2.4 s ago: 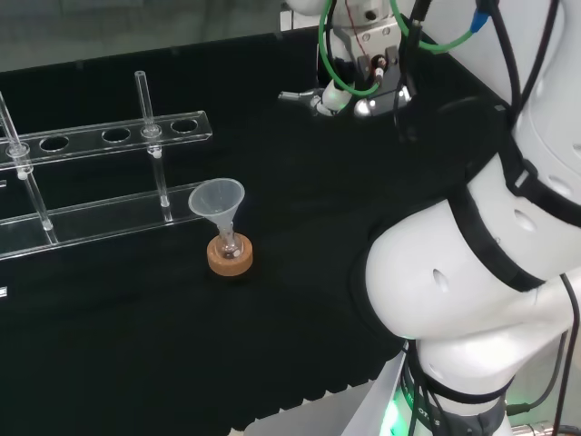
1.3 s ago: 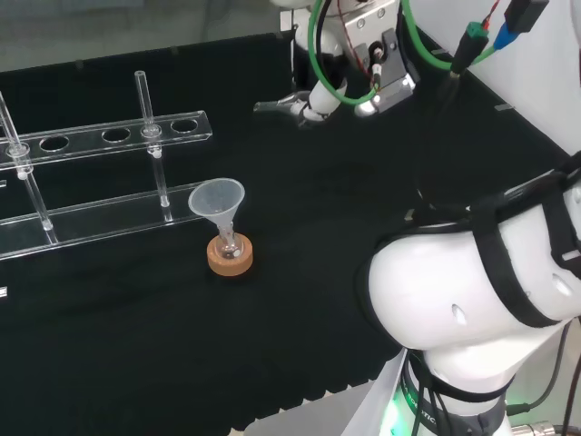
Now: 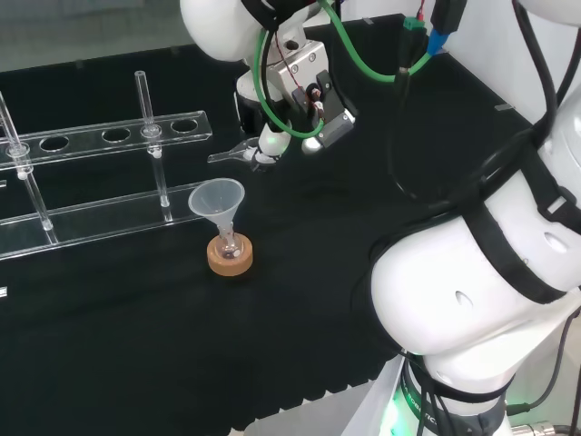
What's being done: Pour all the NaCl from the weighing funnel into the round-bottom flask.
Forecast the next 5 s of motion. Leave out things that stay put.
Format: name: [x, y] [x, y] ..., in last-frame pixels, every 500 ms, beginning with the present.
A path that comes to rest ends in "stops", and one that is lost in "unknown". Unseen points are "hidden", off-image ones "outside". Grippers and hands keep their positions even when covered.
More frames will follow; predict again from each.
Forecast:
glass weighing funnel: [241, 153] [251, 155] [253, 157] [255, 157] [255, 156] [252, 157] [251, 157] [251, 155] [248, 153] [246, 150] [246, 148]
robot's hand: [269, 154] [278, 155] [280, 155] [282, 154] [281, 149] [276, 150] [271, 150] [271, 146] [270, 141] [269, 133] [267, 130]

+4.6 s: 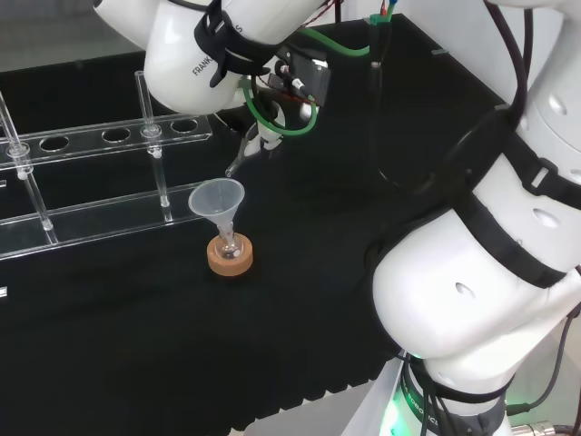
robot's hand: [268, 132] [267, 129] [265, 126] [258, 131] [257, 130] [259, 125] [254, 127] [255, 125] [250, 124] [245, 125] [239, 121]

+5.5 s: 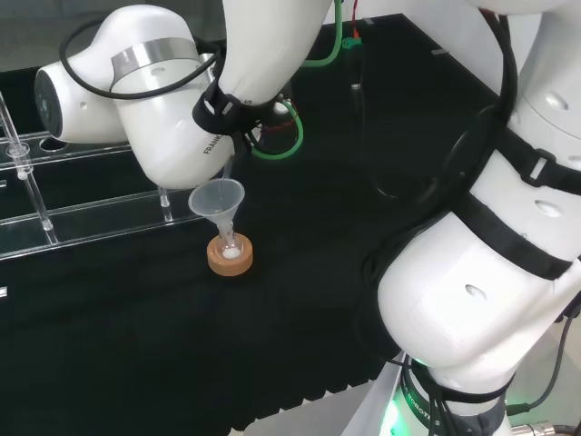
glass weighing funnel: [234, 150] [232, 152] [230, 154] [228, 156] [225, 159] [222, 162] [221, 165] [221, 158] [218, 143] [229, 128] [250, 118]
robot's hand: [243, 121] [245, 122] [243, 117] [240, 118] [234, 118] [233, 120] [236, 121] [237, 120] [222, 111] [234, 97] [259, 88]

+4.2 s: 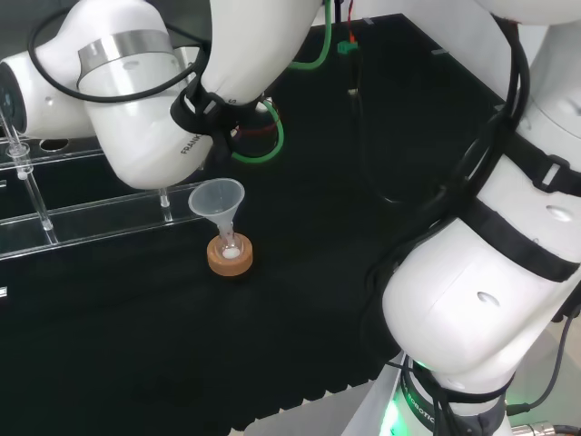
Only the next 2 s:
glass weighing funnel: [216, 134] [238, 124] [259, 114] [281, 104] [297, 89]
robot's hand: [222, 109] [243, 92] [270, 89] [302, 87] [319, 75]

